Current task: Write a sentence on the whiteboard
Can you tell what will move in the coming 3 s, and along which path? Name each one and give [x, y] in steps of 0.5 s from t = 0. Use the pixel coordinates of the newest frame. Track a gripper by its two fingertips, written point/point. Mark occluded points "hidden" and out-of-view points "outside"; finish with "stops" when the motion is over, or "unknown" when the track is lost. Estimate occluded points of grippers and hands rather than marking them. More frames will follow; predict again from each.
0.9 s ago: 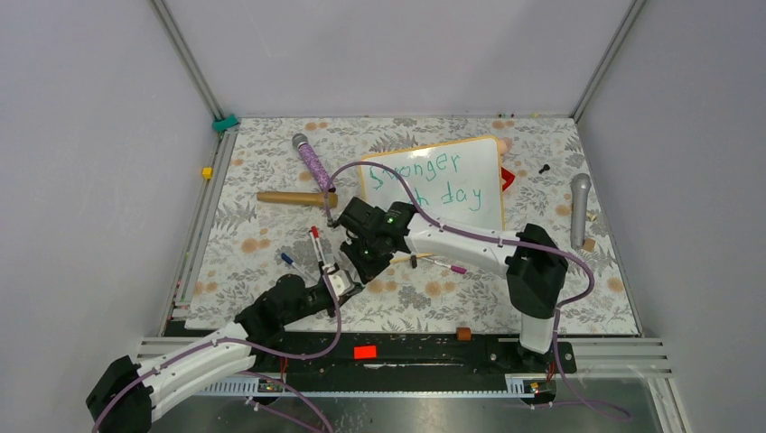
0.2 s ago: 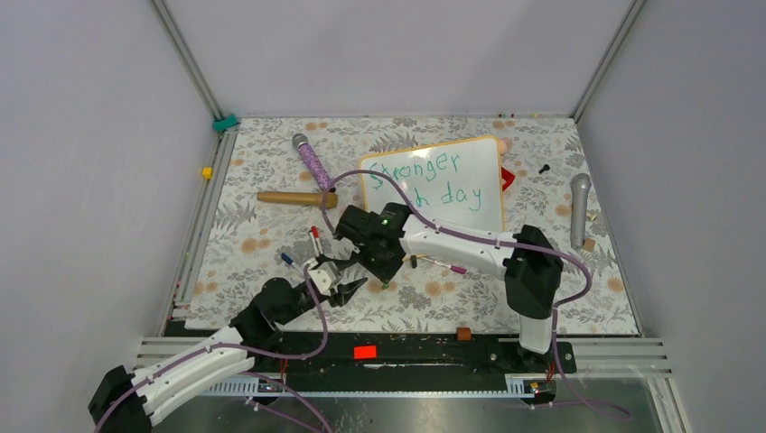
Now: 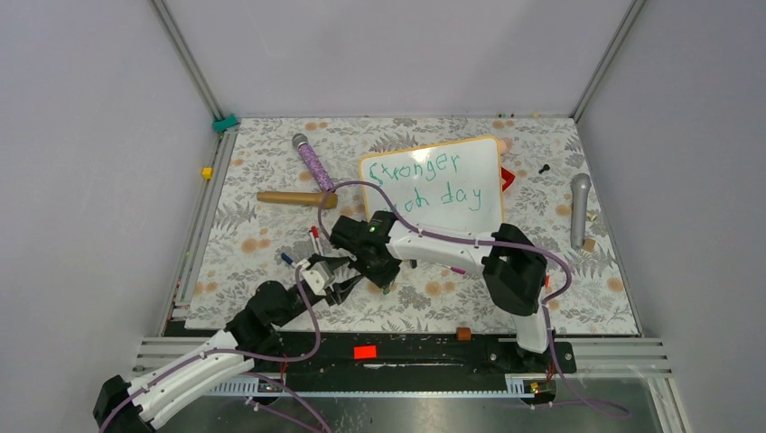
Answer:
green marker: [375, 275] [356, 263] stops
robot's left gripper: [352, 258]/[363, 273] [348, 257]/[360, 272] [336, 250]/[354, 263] [334, 251]/[354, 264] [313, 230]/[342, 241] [268, 222]/[294, 222] [261, 202]/[295, 199]
robot's right gripper: [387, 287]/[389, 285] [375, 271]/[377, 269] [338, 238]/[365, 221] [436, 221]/[467, 214] [484, 234]/[519, 233] [519, 211]/[548, 217] [507, 205]/[539, 210]

